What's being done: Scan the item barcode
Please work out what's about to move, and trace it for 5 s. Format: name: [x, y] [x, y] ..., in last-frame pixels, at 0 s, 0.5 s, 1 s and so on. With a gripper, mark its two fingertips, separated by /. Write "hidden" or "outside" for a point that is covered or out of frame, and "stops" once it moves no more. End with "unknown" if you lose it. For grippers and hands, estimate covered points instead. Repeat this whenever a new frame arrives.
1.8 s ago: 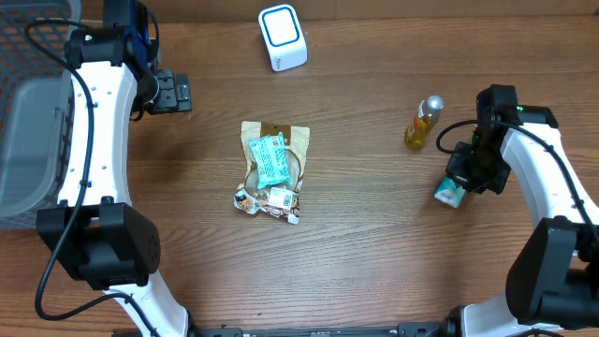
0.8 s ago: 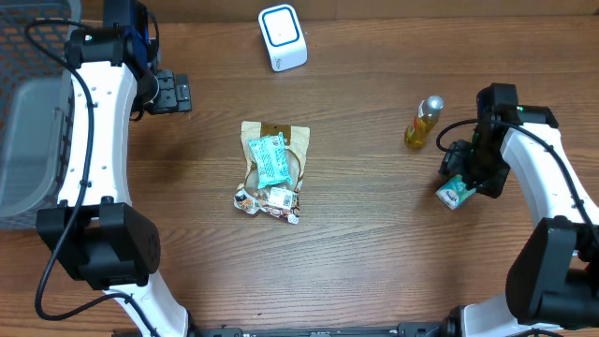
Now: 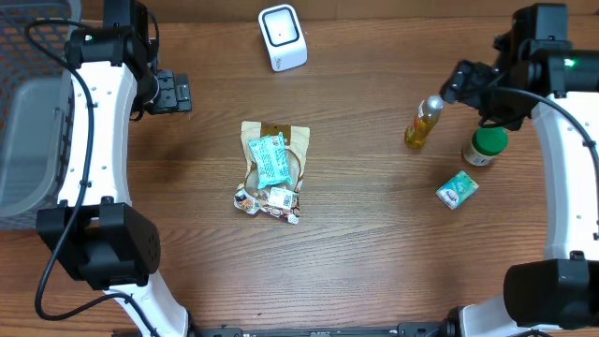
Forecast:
robot's right gripper: [441, 92]/[483, 111] [414, 90]/[460, 104] [414, 95]/[460, 107] [415, 96]/[461, 109] [415, 96]/[461, 109] [415, 96]/[461, 109] [415, 96]/[461, 109] [416, 96]/[462, 108] [411, 109]/[456, 121] [412, 109]/[451, 119] [416, 110]/[447, 119]

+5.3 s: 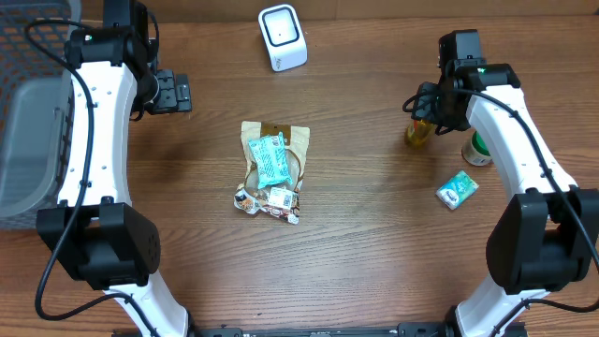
yellow bottle with silver cap: [422, 123] [422, 123] [422, 123] [420, 120] [403, 129] [387, 140] [378, 143] [350, 159] [338, 160] [341, 147] [339, 142]
robot's right gripper: [419, 112]/[444, 118] [415, 106]/[447, 115] [414, 108]/[445, 117] [419, 115]/[439, 120] [400, 118]/[414, 119] [391, 130]/[403, 127] [376, 135]/[388, 131] [345, 153]/[357, 146] [335, 161]/[343, 158] [359, 135]/[362, 138] [361, 130]/[362, 133]

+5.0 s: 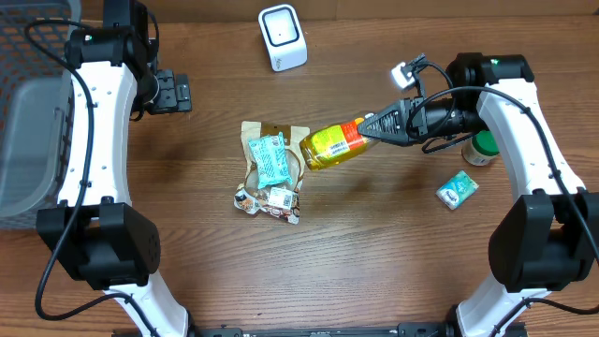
yellow bottle with silver cap: [339, 142] [339, 141] [366, 119] [335, 45] [297, 5] [285, 3] hidden [280, 5] [285, 2] [355, 30] [423, 63]
robot's right gripper: [361, 130]/[362, 133] [361, 129]/[361, 131] [378, 114]/[387, 113] [349, 24]/[364, 15] [296, 7]/outside [286, 18]/[291, 6] [282, 15]/[288, 3] [282, 22]/[288, 11] [281, 19]/[289, 9] outside [432, 63]/[446, 65]

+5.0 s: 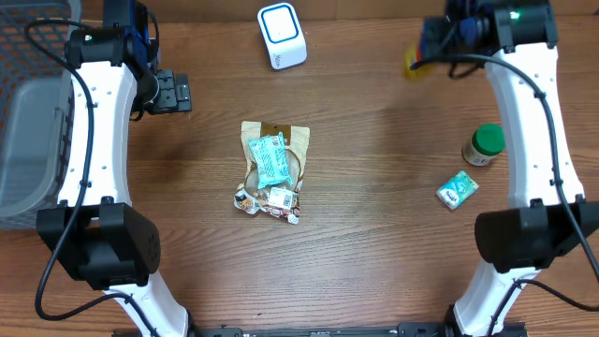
yellow bottle with silver cap: [420, 56] [446, 113] [451, 118] [453, 119] [454, 126] stops
robot's right gripper: [429, 55]/[443, 56] [449, 106]/[462, 109] [454, 103]/[467, 107] [452, 107]/[466, 110] [440, 113]/[481, 121] [443, 57]/[491, 69] [352, 77]/[394, 86] [296, 141]/[326, 140] [271, 180]/[292, 177] [268, 179]/[287, 178] [273, 164]/[292, 168]

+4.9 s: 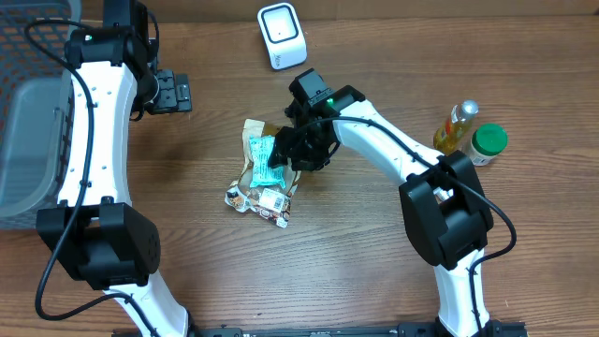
flat teal packet: [267, 162] [262, 163] [289, 154] [316, 144] [327, 164] [327, 164] [327, 164] [327, 167] [327, 178] stops
robot's right gripper: [273, 165]/[292, 168] [263, 174]/[279, 175] [272, 175]/[272, 175] [326, 153]/[326, 153] [320, 168]/[350, 173] [325, 142]/[368, 144] [341, 150]/[343, 150] [321, 180]/[325, 180] [306, 178]/[309, 178] [337, 166]/[339, 166] [331, 183]/[335, 183]

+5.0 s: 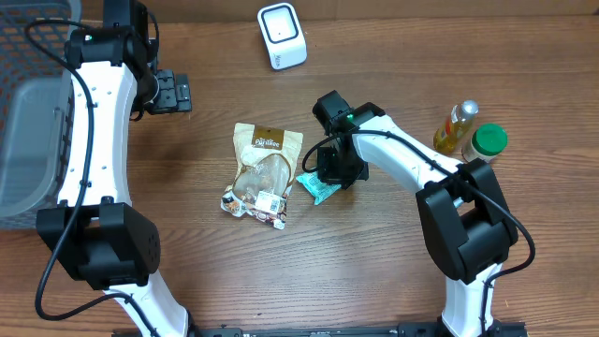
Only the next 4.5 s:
robot's right gripper: [331, 183]/[335, 183] [330, 158]/[336, 159] [330, 166]/[339, 166] [330, 155]/[340, 156] [344, 189]/[345, 189] [303, 195]/[306, 195] [329, 198]/[331, 198] [323, 214]/[326, 214] [308, 167]/[311, 167] [346, 152]/[352, 153]

